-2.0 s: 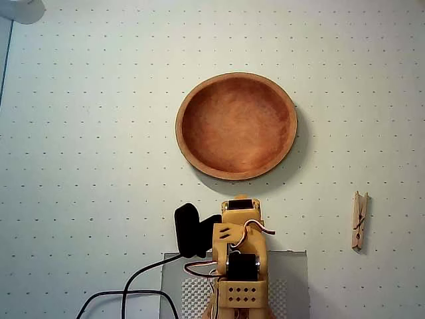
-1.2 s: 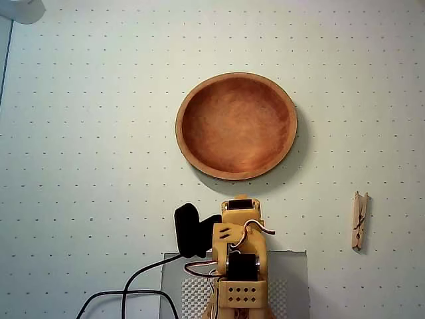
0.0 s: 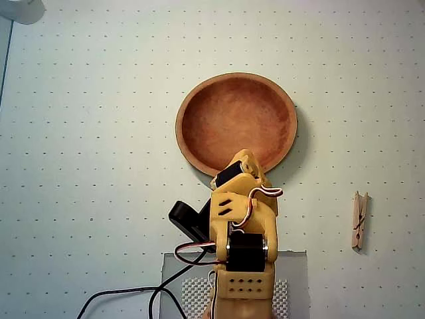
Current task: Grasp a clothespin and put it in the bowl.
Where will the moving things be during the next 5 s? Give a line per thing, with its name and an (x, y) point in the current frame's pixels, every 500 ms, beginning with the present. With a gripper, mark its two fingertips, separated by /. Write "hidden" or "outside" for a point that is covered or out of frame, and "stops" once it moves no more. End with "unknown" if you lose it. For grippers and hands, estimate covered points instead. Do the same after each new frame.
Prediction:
gripper: (249, 148)/(249, 148) (289, 175)/(289, 175) (321, 206)/(321, 206) (336, 226)/(336, 226) (350, 207)/(350, 207) (367, 184)/(367, 184) (376, 211)/(376, 211) (379, 219)/(379, 219) (384, 205)/(384, 205) (371, 213)/(371, 213) (368, 214)/(368, 214)

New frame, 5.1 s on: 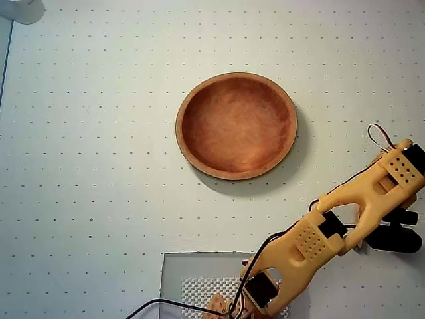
gripper: (370, 212)/(370, 212) (375, 213)/(375, 213) (374, 214)/(343, 203) (380, 209)/(342, 196) (380, 210)/(343, 197) (377, 211)/(340, 198) (375, 213)/(345, 202) (375, 213)/(366, 210) (376, 211)/(368, 208) (371, 178)/(360, 177) (301, 159)/(290, 158)

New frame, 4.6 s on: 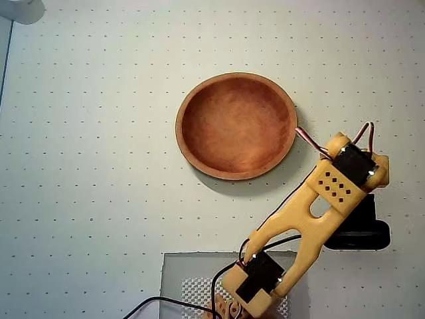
gripper: (362, 175)/(352, 175) (290, 157)/(278, 156) (249, 156)/(238, 156) (251, 163)/(241, 163) (253, 142)/(244, 142) (246, 122)/(236, 122) (235, 128)/(227, 128) (250, 127)/(242, 126) (251, 125)/(242, 125) (251, 124)/(228, 122) (249, 112)/(227, 111)

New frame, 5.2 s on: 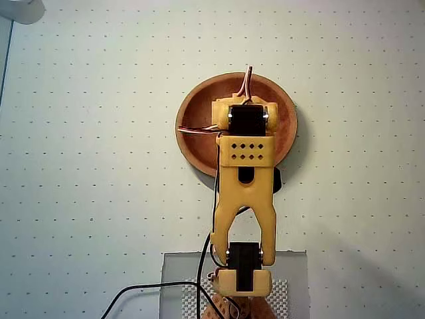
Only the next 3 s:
gripper: (250, 118)/(245, 118) (252, 108)/(252, 108) (249, 93)/(249, 93) (254, 105)/(254, 105) (251, 129)/(251, 129) (241, 148)/(241, 148) (240, 179)/(240, 179)

